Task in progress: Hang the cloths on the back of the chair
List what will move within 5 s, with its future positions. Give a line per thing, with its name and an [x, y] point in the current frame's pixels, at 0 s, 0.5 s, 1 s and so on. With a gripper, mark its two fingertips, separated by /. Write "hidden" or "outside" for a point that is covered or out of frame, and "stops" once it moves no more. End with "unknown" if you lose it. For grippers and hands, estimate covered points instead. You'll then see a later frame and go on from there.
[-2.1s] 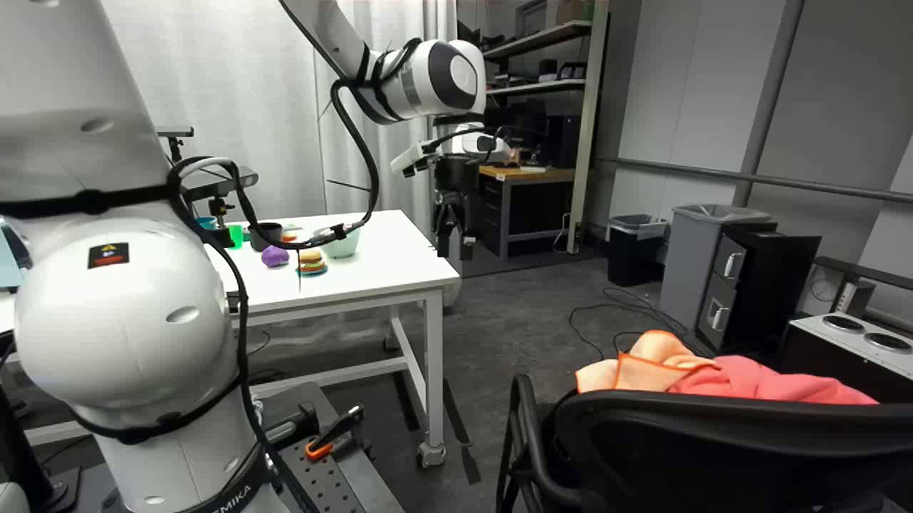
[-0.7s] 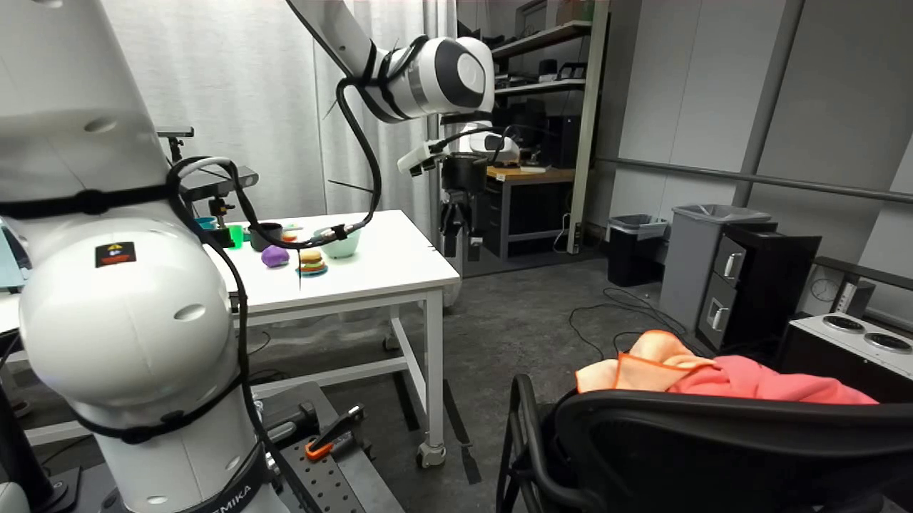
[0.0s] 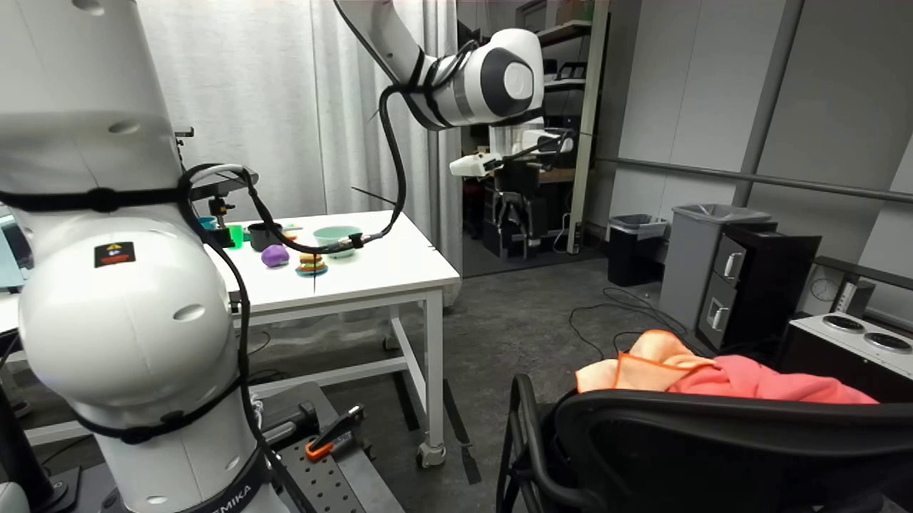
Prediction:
orange cloth: [645, 370] [645, 370] [645, 370] [645, 370] [645, 370] [645, 370] [645, 366] [648, 356] [643, 350] [639, 344] [641, 362]
gripper: [531, 258]/[508, 248] [564, 288]/[540, 275] [601, 324]/[575, 307] [628, 354]/[602, 334] [645, 378]/[618, 356] [643, 381]/[631, 371] [643, 367]/[642, 366] [657, 333]/[656, 332] [665, 313]/[663, 312] [652, 305]/[651, 303] [664, 336]/[663, 335]

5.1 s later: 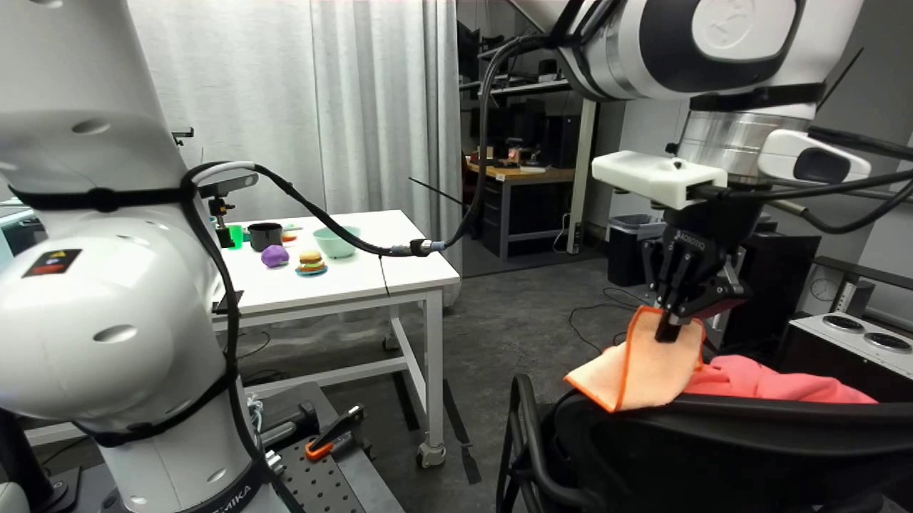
orange cloth: [642, 365] [642, 390] [645, 400] [650, 402] [656, 403] [668, 408] [676, 419] stops
gripper: [666, 341]/[664, 340] [676, 377]/[675, 375] [725, 418]/[693, 388] [778, 434]/[715, 384] [806, 481]/[733, 423] [850, 500]/[771, 440] [905, 510]/[821, 448] [880, 428]/[808, 377] [810, 308]/[758, 274] [769, 297]/[728, 269] [778, 333]/[737, 305]

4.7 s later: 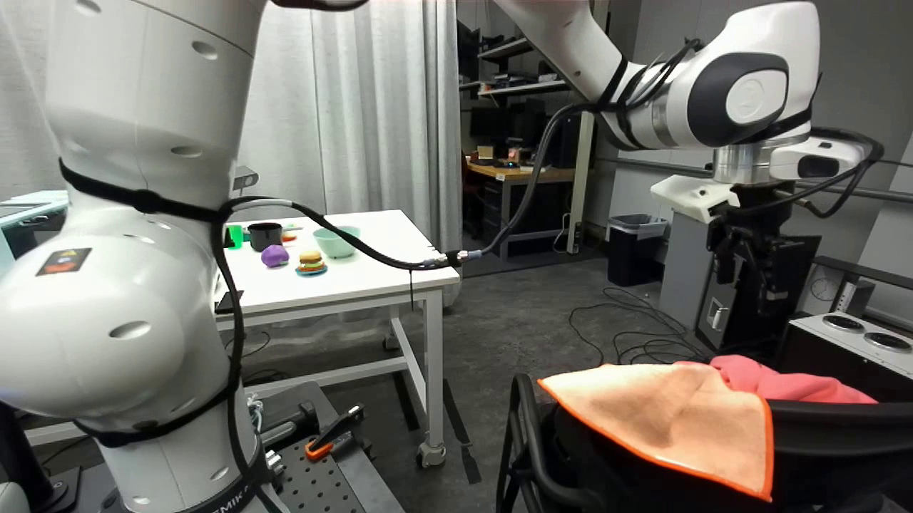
pink cloth: [765, 393] [765, 393] [765, 393] [765, 393] [767, 394] [772, 393] [810, 378] [854, 360] [872, 359] [872, 364] [870, 393]
gripper: [768, 313]/[727, 285] [785, 354]/[743, 326] [799, 399]/[756, 369] [813, 412]/[768, 382] [831, 413]/[787, 384] [814, 415]/[796, 403] [855, 348]/[853, 346] outside outside outside outside

